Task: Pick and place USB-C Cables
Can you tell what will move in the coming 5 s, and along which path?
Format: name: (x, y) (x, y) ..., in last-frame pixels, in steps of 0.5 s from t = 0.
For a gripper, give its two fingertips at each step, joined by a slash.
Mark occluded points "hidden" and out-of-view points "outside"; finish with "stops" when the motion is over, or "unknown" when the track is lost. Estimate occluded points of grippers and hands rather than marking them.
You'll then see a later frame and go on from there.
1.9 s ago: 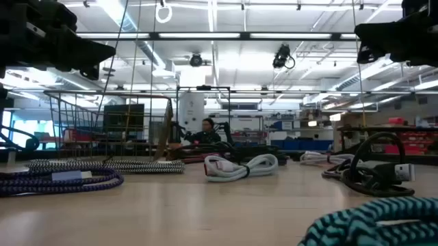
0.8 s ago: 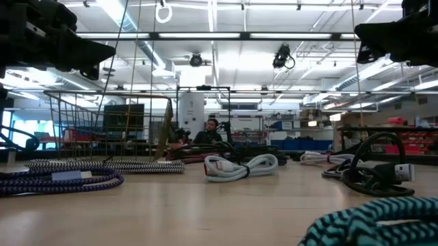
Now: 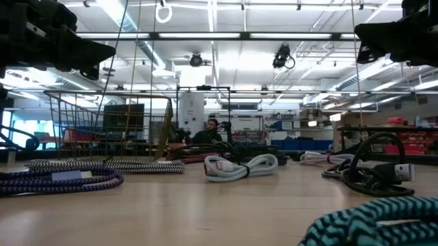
robot's left gripper: (115, 51)/(114, 51) (115, 51)/(114, 50) (115, 51)/(114, 50) (116, 51)/(115, 51) (117, 46)/(116, 46) (116, 34)/(115, 32) outside outside outside outside outside
robot's right gripper: (356, 31)/(354, 32) (356, 31)/(354, 32) (356, 31)/(354, 32) (356, 31)/(354, 32) (357, 20)/(355, 22) outside outside outside outside outside outside

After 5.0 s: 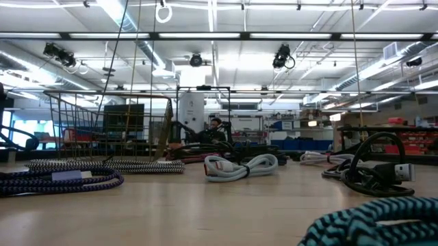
black cable with red tie: (356, 152) (356, 152) (356, 152) (356, 152) (356, 152) (356, 152) (328, 114) (283, 51) (249, 9) (237, 3) (233, 2)
robot's right gripper: outside (329, 13)/(332, 19) (345, 68)/(350, 70) (318, 101)/(326, 101) (340, 142)/(349, 142) (349, 159)/(358, 160) (338, 152)/(339, 152) (260, 34)/(261, 35) (246, 9)/(246, 10) outside outside

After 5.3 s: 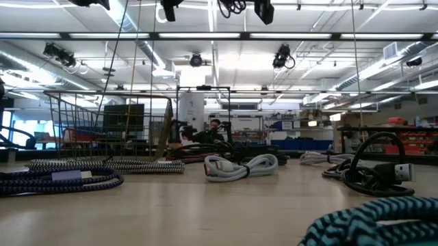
black cable with red tie: (230, 3) (224, 5) (219, 7) (215, 7) (218, 1) (219, 3) (180, 44) (138, 85) (113, 106) (116, 135) (120, 151)
robot's left gripper: outside outside outside outside outside outside (199, 29)/(199, 27) (144, 75)/(146, 74) (127, 99)/(129, 98) (125, 102)/(136, 98) (181, 55)/(189, 41)
robot's right gripper: outside outside outside (210, 4)/(210, 5) outside outside outside outside outside outside outside

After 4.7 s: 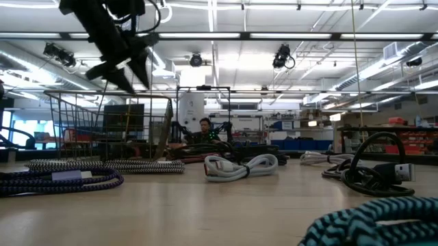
black coiled cable: (220, 151) (220, 151) (220, 151) (220, 151) (220, 151) (227, 146) (223, 148) (253, 63) (269, 1) (255, 4) (243, 7)
robot's left gripper: (140, 95)/(154, 87) (190, 35)/(196, 18) (188, 25)/(193, 7) (178, 24)/(182, 6) (172, 25)/(175, 7) (172, 25)/(175, 7) (172, 25)/(175, 7) (174, 15)/outside outside outside outside
robot's right gripper: outside outside/(274, 11) (269, 70)/(267, 76) (254, 116)/(251, 118) (247, 143)/(243, 142) (252, 160)/(249, 159) (246, 163)/(245, 163) (250, 58)/(251, 62) outside outside (234, 3)/(235, 7)

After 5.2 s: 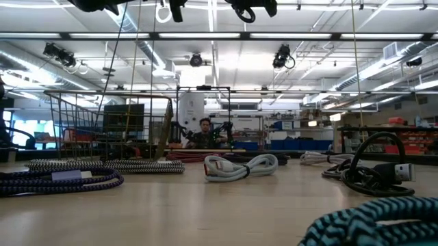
black coiled cable: (241, 6) (238, 5) (226, 8) (216, 10) (213, 7) (213, 5) (208, 14) (153, 39) (114, 59) (111, 81) (115, 107)
robot's left gripper: outside outside outside outside outside outside outside (170, 24)/(171, 23) (135, 49)/(136, 49) (132, 88)/(133, 88) (135, 108)/(137, 108)
robot's right gripper: (232, 1)/(233, 6) outside/(232, 3) (214, 5)/(215, 10) outside/(206, 5) outside/(205, 4) outside/(207, 7) outside outside outside outside outside

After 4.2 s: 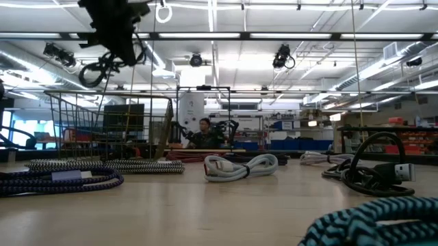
black cable with red tie: (120, 151) (120, 151) (120, 151) (120, 151) (123, 150) (131, 151) (136, 152) stops
black coiled cable: (108, 66) (113, 92) (117, 117) (122, 142) (118, 148) (125, 149) (129, 150) stops
wire basket: (109, 127) (109, 127) (109, 127) (109, 127) (114, 126) (122, 127) (127, 127) stops
robot's left gripper: (134, 68)/(135, 68) (135, 95)/(136, 94) (137, 117)/(138, 117) (137, 122)/(145, 121) (167, 113)/(179, 105) (207, 56)/(211, 40) outside outside stops
robot's right gripper: outside outside outside outside outside outside/(273, 3) (284, 12)/(286, 30) (318, 79)/(321, 89) (327, 132)/(331, 135) (324, 154)/(326, 154) (321, 167)/(323, 168)

